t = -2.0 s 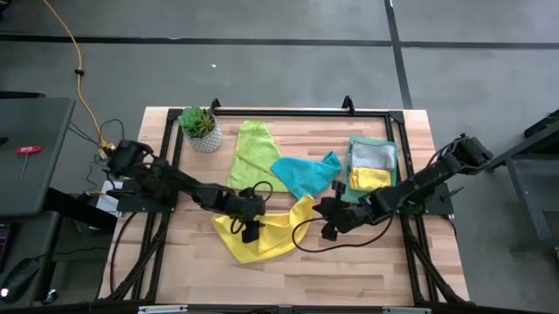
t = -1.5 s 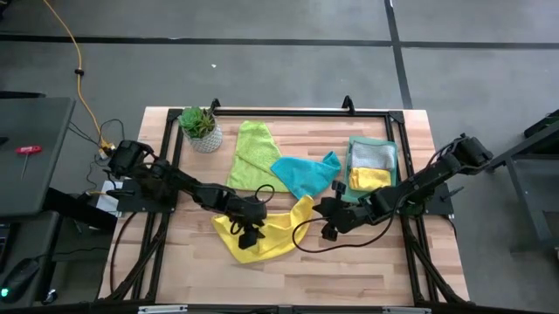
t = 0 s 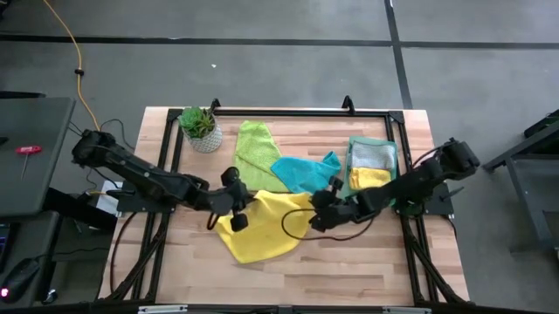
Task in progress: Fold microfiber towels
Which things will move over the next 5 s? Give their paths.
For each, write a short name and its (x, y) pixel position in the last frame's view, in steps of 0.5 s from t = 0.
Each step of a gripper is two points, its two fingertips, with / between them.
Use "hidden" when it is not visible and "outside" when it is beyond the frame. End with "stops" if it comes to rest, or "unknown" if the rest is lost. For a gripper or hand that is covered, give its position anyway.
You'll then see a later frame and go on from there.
yellow microfiber towel: (265, 226) (265, 226) (265, 223) (265, 222) (265, 222) (265, 222) (265, 222) (265, 221) (270, 211) (278, 202) (280, 212)
robot's left gripper: (257, 198)/(257, 198) (256, 197)/(256, 198) (256, 197)/(256, 198) (256, 198)/(256, 198) (257, 198)/(257, 198) (258, 199)/(258, 199) (258, 199)/(258, 199) (258, 199)/(258, 199) (256, 187)/(256, 187) (243, 173)/(243, 173) (238, 210)/(238, 210)
robot's right gripper: (309, 200)/(310, 197) (310, 202)/(314, 194) (311, 191)/(315, 184) (310, 185)/(315, 177) (312, 186)/(317, 179) (310, 197)/(315, 189) (311, 187)/(316, 180) (313, 183)/(314, 181) (315, 183)/(315, 183) (326, 195)/(326, 195) (333, 197)/(333, 197)

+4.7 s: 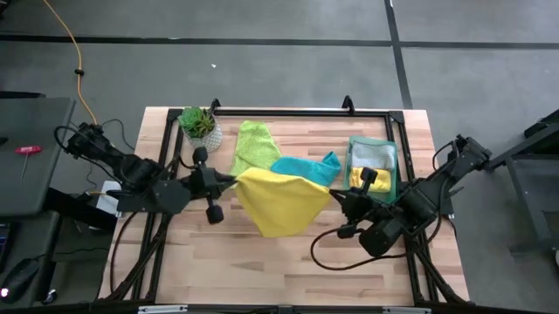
yellow microfiber towel: (281, 200) (280, 220) (279, 237) (281, 242) (283, 248) (286, 264) (277, 264) (266, 248) (284, 231) (302, 213) (298, 213)
robot's left gripper: (241, 178)/(241, 178) (239, 231)/(239, 231) (240, 252)/(240, 252) (237, 241)/(237, 241) (231, 242)/(231, 242) (226, 283)/(226, 283) (235, 248)/(235, 248) (213, 277)/(213, 277) (252, 250)/(252, 250) (291, 196)/(291, 196) (251, 230)/(251, 230)
robot's right gripper: (330, 190)/(330, 190) (334, 204)/(334, 204) (334, 230)/(334, 230) (354, 217)/(354, 217) (348, 233)/(348, 233) (360, 261)/(360, 261) (370, 240)/(370, 240) (374, 269)/(374, 269) (355, 251)/(355, 251) (354, 237)/(354, 237) (349, 229)/(349, 229)

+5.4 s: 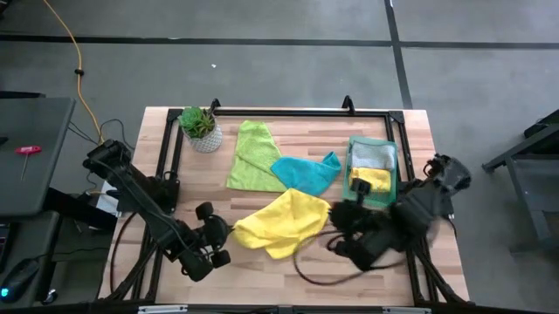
robot's right gripper: (328, 211)/(329, 209) (327, 218)/(327, 207) (305, 240)/(304, 232) (299, 240)/(298, 232) (297, 238)/(295, 230) (296, 235)/(295, 230) (294, 233)/(294, 231) (296, 239)/(293, 230) (292, 238)/(289, 230) (293, 237)/(291, 230) (290, 233)/(290, 232)

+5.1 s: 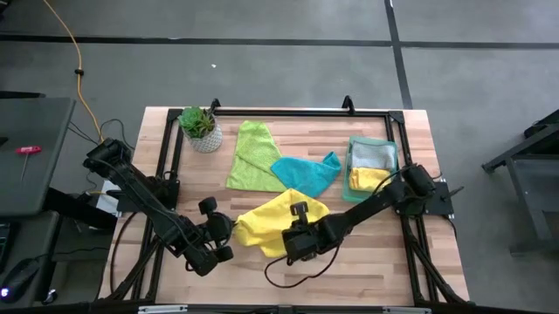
yellow microfiber towel: (281, 222) (279, 234) (275, 244) (271, 250) (269, 238) (268, 230) (267, 229) (267, 227) (268, 227) (267, 233) (267, 239)
robot's left gripper: (237, 222)/(237, 222) (234, 230)/(234, 230) (223, 254)/(223, 254) (231, 232)/(231, 232) (238, 201)/(238, 201) (240, 183)/(240, 183) (237, 180)/(238, 180) (229, 178)/(232, 186) (230, 241)/(229, 250) (229, 263)/(229, 264) (225, 278)/(224, 278)
robot's right gripper: (291, 228)/(291, 228) (309, 242)/(309, 241) (333, 257)/(333, 257) (323, 232)/(323, 232) (323, 206)/(323, 206) (319, 190)/(319, 190) (317, 186)/(319, 181) (320, 187)/(325, 174) (326, 214)/(333, 201) (325, 226)/(332, 213) (315, 241)/(320, 226)

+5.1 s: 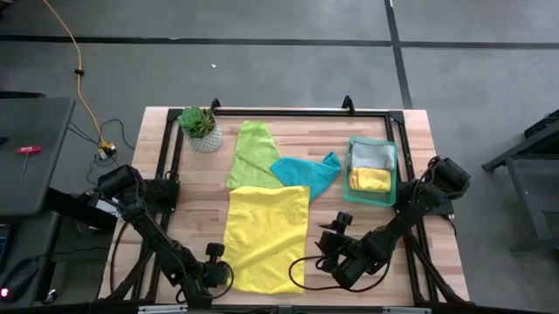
robot's left gripper: (225, 277)/(225, 278) (228, 272)/(228, 272) (226, 267)/(224, 273) (206, 279)/(204, 288) (214, 275)/(214, 284) (216, 278)/(215, 287) (224, 283)/(222, 292) (230, 289)/(228, 298) (232, 294)/(230, 303) (250, 280)/(249, 288) (255, 240)/(256, 249)
robot's right gripper: (315, 241)/(320, 226) (314, 258)/(316, 243) (313, 258)/(315, 242) (313, 258)/(316, 242) (313, 256)/(315, 240) (313, 256)/(315, 240) (312, 256)/(315, 240) (312, 256)/(315, 240) (313, 255)/(315, 240) stops

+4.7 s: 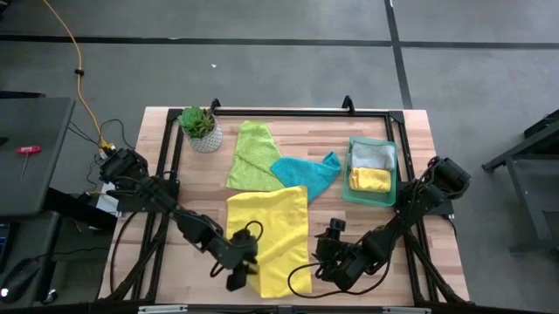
robot's left gripper: (258, 265)/(257, 274) (255, 237)/(256, 246) (258, 240)/(256, 248) (259, 244)/(256, 252) (260, 242)/(258, 250) (260, 245)/(259, 248) (259, 243)/(259, 243) (259, 238)/(259, 239) (260, 235)/(260, 235) (262, 237)/(262, 237) (253, 238)/(253, 238)

